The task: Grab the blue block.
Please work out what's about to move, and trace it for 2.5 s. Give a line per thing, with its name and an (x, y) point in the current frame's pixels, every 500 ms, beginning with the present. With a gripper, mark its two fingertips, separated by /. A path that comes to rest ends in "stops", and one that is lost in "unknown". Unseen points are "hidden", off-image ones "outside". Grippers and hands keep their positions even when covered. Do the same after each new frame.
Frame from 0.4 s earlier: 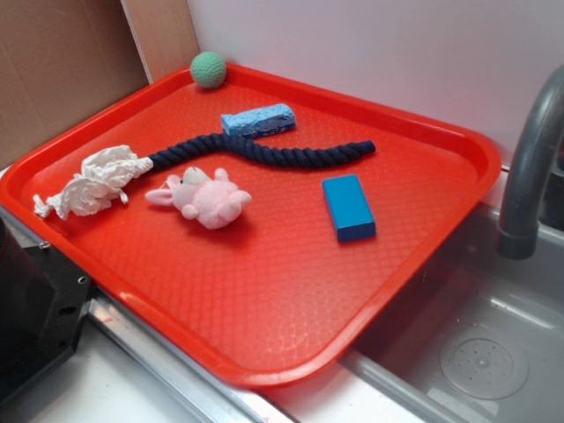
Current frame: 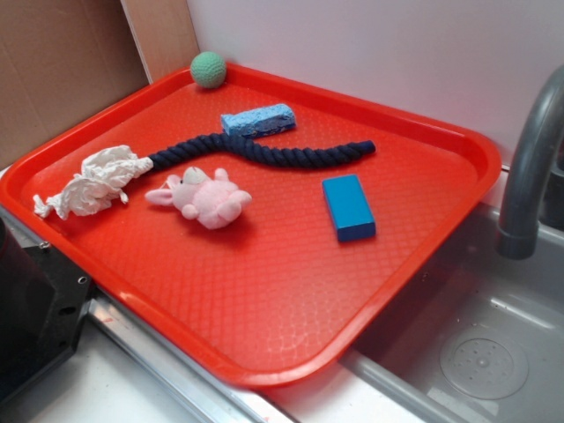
smooth blue block: (349, 208) (349, 208) (349, 208) (349, 208) (328, 204) (308, 201)
robot's right gripper: outside (125, 99)/(215, 98) (238, 168)/(324, 162) (291, 210)/(371, 206) (346, 220)/(414, 219) (271, 180)/(306, 190)

